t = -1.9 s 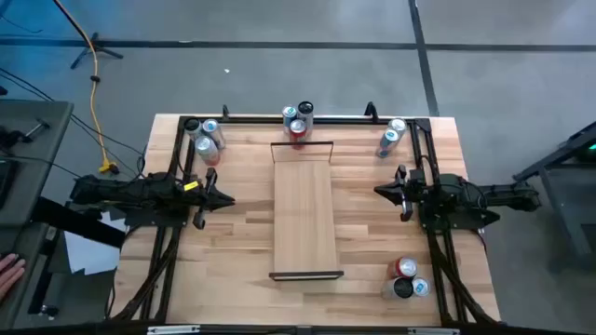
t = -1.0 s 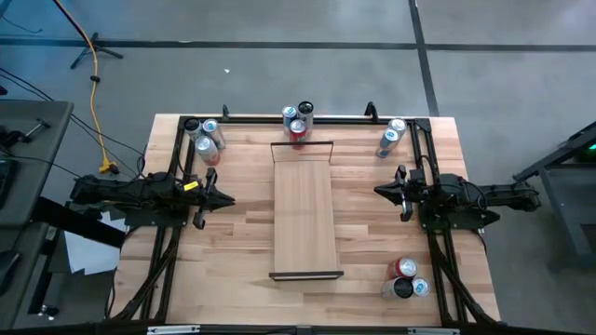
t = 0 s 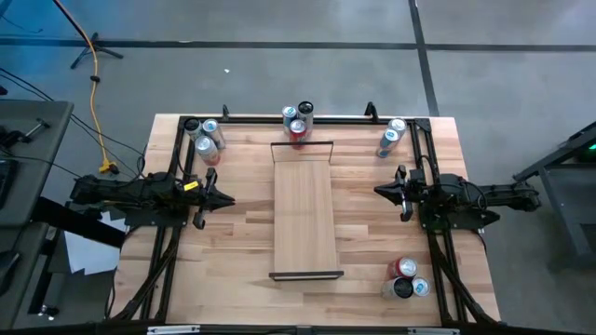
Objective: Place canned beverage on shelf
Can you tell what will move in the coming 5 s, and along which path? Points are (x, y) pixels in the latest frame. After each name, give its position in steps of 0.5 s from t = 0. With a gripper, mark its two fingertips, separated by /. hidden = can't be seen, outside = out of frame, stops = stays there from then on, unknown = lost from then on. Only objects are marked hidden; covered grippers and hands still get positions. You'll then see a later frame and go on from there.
robot's left gripper: (235, 202)/(234, 202) (235, 202)/(234, 202) (234, 202)/(234, 202) (224, 164)/(223, 165) (224, 127)/(234, 138) (238, 134)/(249, 146) (223, 136)/(240, 149) (195, 136)/(218, 144) (186, 146)/(210, 147) (193, 147)/(216, 145) (198, 148)/(219, 145)

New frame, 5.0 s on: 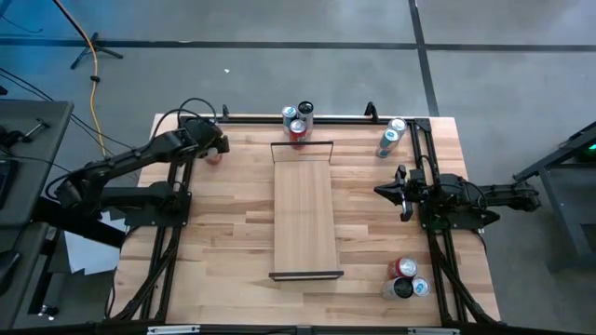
silver and red can: (210, 150) (211, 150) (224, 150) (237, 151) (262, 161) (274, 164) (281, 170) (285, 172) (287, 171) stops
robot's left gripper: (198, 148)/(219, 145) (199, 148)/(215, 145) (203, 149)/(214, 147) (223, 140)/(231, 146) (261, 153)/(261, 166) (272, 152)/(271, 166) (278, 157)/(279, 169) (281, 158)/(281, 170) (288, 159)/(288, 172) stops

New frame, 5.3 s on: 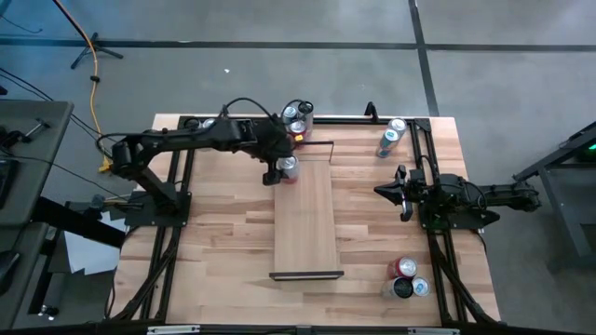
robot's left gripper: (287, 153)/(287, 174) (278, 144)/(282, 167) (272, 138)/(274, 162) (265, 141)/(267, 156) (266, 143)/(269, 158) (243, 134)/(250, 151) (232, 133)/(242, 150) stops
robot's right gripper: (374, 189)/(374, 189) (374, 189)/(374, 189) (374, 189)/(374, 189) (397, 148)/(397, 148) (396, 147)/(396, 147) (354, 147)/(354, 146) (300, 154)/(311, 143) (277, 152)/(289, 136) (279, 151)/(290, 134) (282, 150)/(297, 137) (286, 173)/(303, 161)

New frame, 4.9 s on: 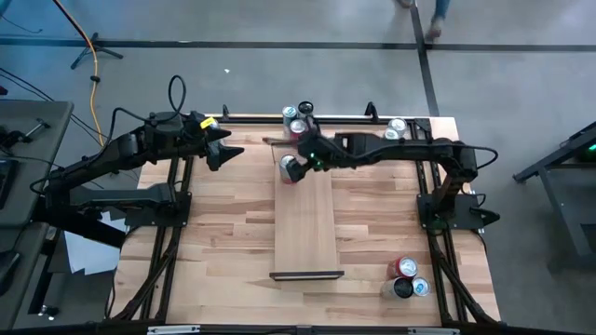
robot's right gripper: (287, 168)/(305, 157) (293, 181)/(303, 161) (292, 173)/(295, 151) (287, 175)/(289, 153) (286, 170)/(289, 148) (287, 173)/(290, 152) (287, 171)/(290, 154) (286, 169)/(294, 155) (287, 166)/(300, 155) (280, 165)/(293, 154) (279, 167)/(293, 154)

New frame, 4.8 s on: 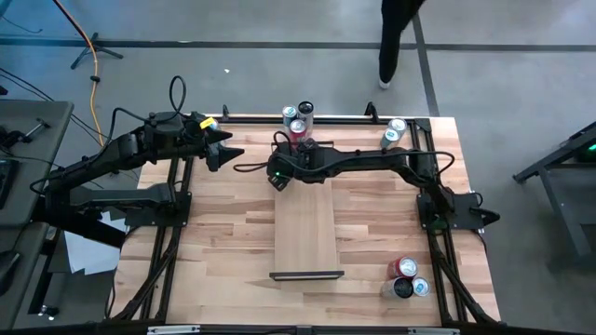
robot's left gripper: (232, 136)/(242, 149) (232, 136)/(242, 149) (232, 136)/(242, 149) (232, 136)/(242, 149) (232, 136)/(241, 149) (232, 134)/(242, 147) (235, 118)/(242, 137) (227, 113)/(229, 128) (231, 122)/(232, 135) (233, 126)/(234, 139) (235, 126)/(237, 139)
robot's right gripper: (280, 166)/(293, 153) (279, 167)/(293, 154) (277, 167)/(294, 153) (281, 172)/(298, 155) (306, 175)/(317, 153) (345, 184)/(360, 166) (367, 142)/(388, 135) (382, 116)/(405, 121) (394, 111)/(414, 122) (391, 119)/(410, 130) (390, 120)/(408, 132)

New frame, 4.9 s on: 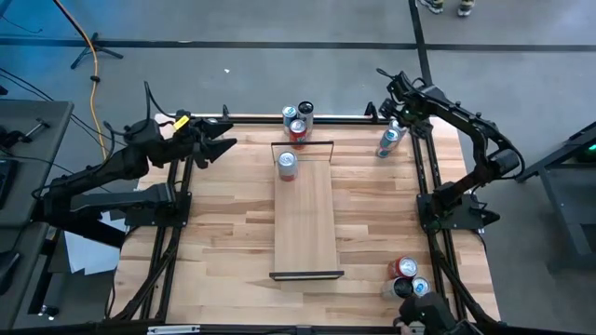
silver and red can: (394, 133) (394, 133) (396, 134) (392, 123) (381, 97) (369, 70) (336, 99) (315, 137) (316, 151) (315, 164) (313, 178)
robot's left gripper: (234, 126)/(236, 139) (236, 126)/(239, 139) (236, 127)/(239, 139) (236, 127)/(239, 139) (236, 126)/(239, 139) (235, 124)/(239, 136) (239, 124)/(244, 136) (252, 128)/(256, 149) (255, 132)/(257, 154) stops
robot's right gripper: (389, 120)/(407, 131) (390, 123)/(408, 134) (392, 126)/(405, 134) (392, 124)/(406, 131) (394, 102)/(409, 110) (374, 62)/(387, 63) (342, 104)/(349, 92) (319, 145)/(323, 133) (320, 151)/(323, 139) (317, 188)/(320, 169) (313, 197)/(315, 179)

